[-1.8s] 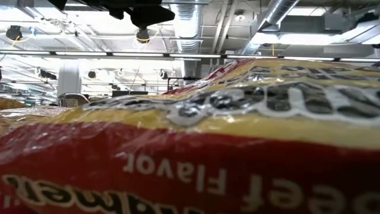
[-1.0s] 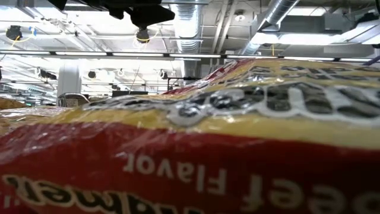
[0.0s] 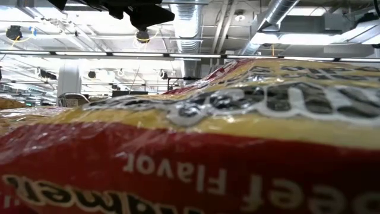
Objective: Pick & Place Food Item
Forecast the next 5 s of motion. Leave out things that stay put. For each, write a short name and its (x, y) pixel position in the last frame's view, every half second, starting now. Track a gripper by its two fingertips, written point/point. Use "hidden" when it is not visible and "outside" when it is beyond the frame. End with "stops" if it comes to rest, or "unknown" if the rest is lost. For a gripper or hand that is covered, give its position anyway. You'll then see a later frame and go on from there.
robot's left gripper: (172, 16)/(159, 1) (172, 16)/(159, 1) (172, 16)/(159, 1) (172, 16)/(159, 1) (172, 16)/(159, 1) (172, 15)/(159, 1) (172, 16)/(159, 2) (173, 17)/(160, 3) (168, 23)/(151, 10) (133, 58)/(115, 45) (102, 82)/(93, 71)
robot's right gripper: outside outside outside outside outside outside outside outside outside (247, 1)/(244, 3) (251, 8)/(248, 9)

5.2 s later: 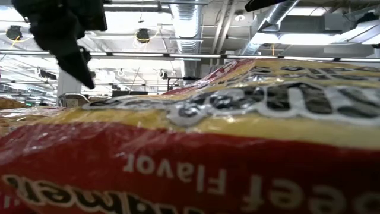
blue and white food packet: (7, 111) (7, 111) (7, 111) (29, 100) (67, 74) (86, 48) (77, 36) (68, 25) (62, 16) (62, 12) (66, 8)
robot's left gripper: (94, 88)/(86, 77) (58, 116)/(53, 109) (44, 130)/(41, 125) (60, 107)/(60, 107) (109, 37)/(109, 37) outside outside outside outside outside outside
robot's right gripper: (251, 9)/(248, 10) (246, 10)/(243, 10) (236, 12)/(234, 12) (234, 16)/(232, 16) (240, 5)/(236, 7) outside outside outside outside outside outside

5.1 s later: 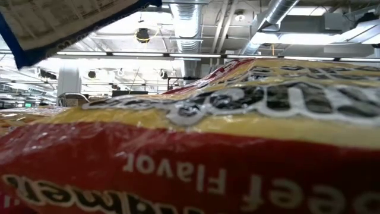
blue and white food packet: (66, 7) (72, 8) (77, 8) (83, 13) (89, 24) (134, 28) (190, 30) (245, 37) (283, 54) (291, 65) hidden
robot's left gripper: outside outside outside outside outside (119, 42)/(105, 31) (110, 20)/(109, 19) (109, 16)/(109, 16) (109, 15)/(109, 15) (109, 14)/(109, 14) (110, 12)/(110, 11)
robot's right gripper: outside outside outside outside outside outside outside (258, 19)/(258, 19) (292, 44)/(292, 44) (303, 62)/(303, 62) (320, 84)/(320, 84)

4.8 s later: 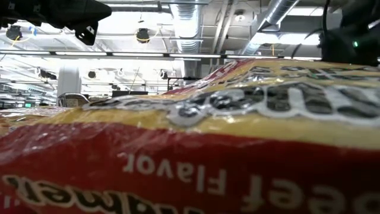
robot's left gripper: (110, 12)/(110, 11) (114, 15)/(114, 15) (114, 15)/(114, 15) (114, 15)/(114, 15) (114, 15)/(114, 15) (114, 15)/(114, 15) (114, 15)/(114, 15) (114, 15)/(114, 15) (114, 15)/(114, 15) (115, 16)/(113, 14) (143, 46)/(137, 49)
robot's right gripper: (315, 78)/(315, 78) (319, 90)/(319, 90) (310, 92)/(316, 90) (301, 80)/(313, 78) (312, 86)/(312, 86) (313, 91)/(313, 91) (309, 101)/(309, 101) (301, 104)/(301, 104) (300, 97)/(301, 97) (289, 71)/(297, 71) (287, 50)/(293, 53)

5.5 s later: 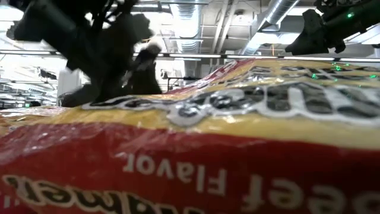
robot's left gripper: (171, 110)/(163, 122) (169, 127)/(159, 140) (177, 127)/(168, 140) (186, 129)/(177, 143) (183, 135)/(172, 149) (177, 143)/(175, 145) (174, 145)/(174, 145) (173, 96)/(173, 96) (177, 53)/(177, 53) (187, 41)/(187, 41) (187, 35)/(187, 35)
robot's right gripper: (287, 50)/(293, 52) (286, 50)/(293, 52) (286, 50)/(292, 52) (287, 50)/(293, 52) (287, 50)/(293, 52) (287, 50)/(293, 52) (287, 50)/(293, 52) (286, 44)/(291, 46) (295, 14)/(292, 17) outside (240, 21)/(235, 11)

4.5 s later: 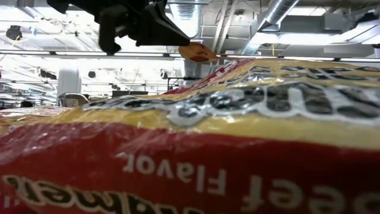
wooden spoon: (222, 58) (223, 51) (222, 51) (222, 51) (223, 52) (226, 52) (242, 55) (297, 50) (351, 58) hidden hidden
robot's left gripper: (187, 41)/(187, 41) (187, 35)/(187, 35) (186, 35)/(186, 35) (187, 34)/(187, 34) (187, 34)/(187, 34) (191, 23)/(191, 24) (181, 18)/(180, 21) (154, 20)/(154, 22) (157, 24)/(157, 26) (162, 29)/(163, 31) (163, 27)/(164, 29)
robot's right gripper: outside (240, 21)/(235, 11) (230, 50)/(226, 41) (229, 49)/(226, 44) (228, 55)/(227, 53) (230, 56)/(230, 55) (245, 54)/(245, 54) (288, 51)/(288, 51) (352, 56)/(352, 56) outside outside

